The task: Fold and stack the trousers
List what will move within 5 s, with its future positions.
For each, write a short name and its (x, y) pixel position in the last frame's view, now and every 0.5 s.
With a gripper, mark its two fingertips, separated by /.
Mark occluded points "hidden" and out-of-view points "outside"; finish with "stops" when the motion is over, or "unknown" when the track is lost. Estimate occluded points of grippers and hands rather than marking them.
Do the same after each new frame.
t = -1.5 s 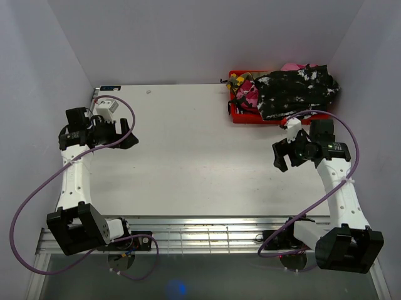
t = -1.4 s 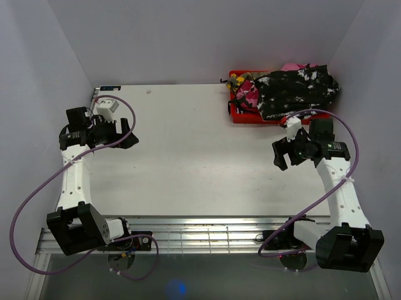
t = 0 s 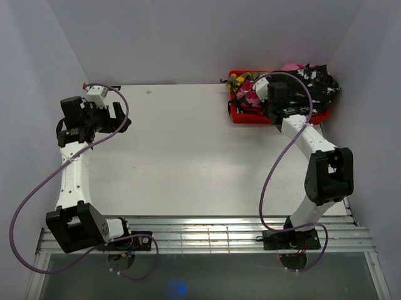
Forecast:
black and white patterned trousers: (294, 92) (267, 112) (239, 132) (213, 151) (213, 153) (215, 154) (223, 151) (209, 162) (206, 164) stops
robot's left gripper: (112, 119)/(130, 121) (113, 119)/(131, 120) (121, 118)/(137, 120) (134, 127)/(146, 136) (174, 160)/(182, 177) (183, 177)/(186, 183) (184, 169)/(184, 169) (162, 175)/(162, 175) (175, 147)/(182, 162) (216, 170)/(220, 179) (227, 168)/(233, 176)
robot's right gripper: (279, 107)/(280, 107) (271, 66)/(272, 66) (226, 56)/(227, 55) (214, 106)/(214, 106) (214, 113)/(215, 113) (224, 118)/(225, 118) (242, 111)/(242, 110) (220, 124)/(221, 123) (227, 100)/(239, 90) (263, 154)/(272, 149) (280, 161)/(290, 157)

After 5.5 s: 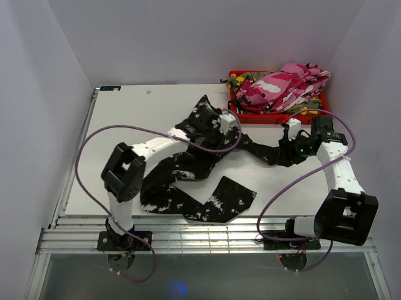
black and white patterned trousers: (202, 163) (177, 143) (174, 151) (174, 151) (177, 148) (182, 148) (183, 142) (183, 148) (180, 151) stops
robot's left gripper: (223, 152)/(223, 152) (121, 117)/(121, 117) (96, 148)/(96, 148) (95, 149)/(98, 149) (98, 146)/(108, 147) (105, 156)/(116, 158) (109, 160)/(112, 160) (104, 169)/(105, 169) (97, 163)/(109, 165) (103, 162)/(114, 162) (105, 163)/(115, 163)
robot's right gripper: (277, 163)/(284, 159) (251, 168)/(256, 161) (231, 185)/(236, 174) (231, 181)/(231, 180) (272, 160)/(272, 160) (312, 164)/(312, 164) (320, 143)/(320, 143) (328, 179)/(336, 170) (331, 174)/(345, 160) (303, 160)/(316, 150) (295, 162)/(304, 153)

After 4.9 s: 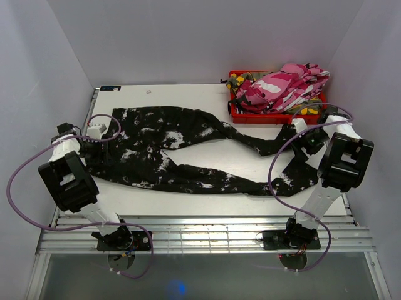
black and white patterned trousers: (180, 151) (180, 151) (182, 148) (184, 150) (185, 151) (185, 151) (185, 151) (184, 146) (186, 150) (187, 151) (182, 159)
robot's left gripper: (104, 163)/(115, 163) (105, 163)/(115, 163) (106, 163)/(114, 162) (107, 168)/(115, 168) (107, 168)/(116, 168) (107, 168)/(116, 167) (108, 169)/(116, 168) (107, 167)/(114, 166) (98, 172)/(107, 170) (97, 174)/(104, 174) (87, 184)/(88, 184)
robot's right gripper: (296, 162)/(306, 153) (293, 159)/(293, 159) (305, 134)/(305, 134) (319, 193)/(322, 186) (345, 172)/(354, 153) (318, 171)/(325, 158) (313, 172)/(313, 172) (338, 133)/(338, 133) (346, 188)/(362, 176) (342, 179)/(359, 162) (323, 175)/(333, 158)

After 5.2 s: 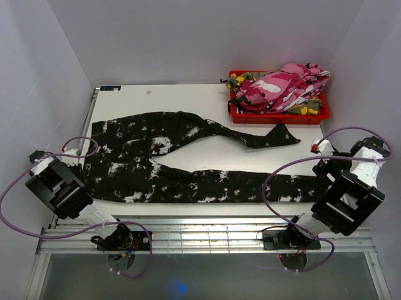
robot's left gripper: (81, 188)/(86, 188) (83, 178)/(93, 179) (101, 161)/(111, 163) (106, 159)/(115, 160) (109, 135)/(120, 141) (161, 135)/(165, 152) (222, 163)/(218, 176) (242, 164)/(239, 172) (247, 155)/(247, 155) (244, 166)/(244, 166) (247, 159)/(247, 159)
robot's right gripper: (318, 181)/(327, 167) (308, 192)/(316, 179) (288, 154)/(296, 137) (285, 145)/(287, 140) (286, 128)/(286, 128) (260, 162)/(260, 162) (254, 161)/(254, 161) (253, 162)/(253, 162) (257, 159)/(259, 159) (270, 157)/(280, 144) (267, 168)/(277, 155)

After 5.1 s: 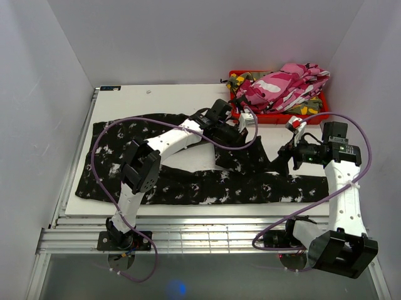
robot's left gripper: (248, 158)/(248, 158) (249, 158)/(249, 158) (213, 123)/(222, 136) (215, 135)/(221, 157) (260, 155)/(264, 176) (272, 155)/(279, 175) (270, 158)/(276, 176) (264, 159)/(266, 166) (262, 155)/(262, 155) (256, 159)/(256, 159) (264, 144)/(264, 144)
robot's right gripper: (267, 165)/(277, 153) (255, 160)/(264, 148) (290, 130)/(290, 130) (293, 137)/(293, 137) (283, 149)/(283, 149) (279, 151)/(279, 151) (276, 155)/(276, 155) (275, 158)/(275, 159) (291, 125)/(298, 134) (296, 153)/(310, 138) (276, 171)/(288, 157)

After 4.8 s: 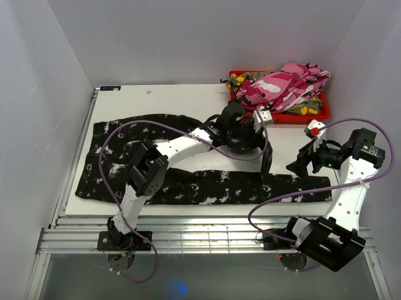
black and white patterned trousers: (179, 163) (179, 163) (179, 163) (179, 163) (179, 163) (180, 162) (181, 162) (185, 161) (190, 163) stops
robot's left gripper: (266, 143)/(266, 143) (260, 152)/(260, 152) (259, 148)/(259, 148) (258, 145)/(258, 145) (259, 144)/(259, 144) (253, 147)/(253, 147) (204, 120)/(213, 123) (108, 134)/(118, 134) (104, 149)/(110, 149) (101, 149)/(110, 150) (95, 147)/(106, 149)
robot's right gripper: (286, 166)/(298, 151) (266, 169)/(278, 155) (254, 161)/(269, 151) (245, 159)/(262, 151) (243, 155)/(260, 149) (268, 147)/(269, 147) (290, 140)/(290, 140) (300, 129)/(301, 129) (333, 135)/(334, 135) (319, 153)/(325, 153) (325, 156)/(341, 152)

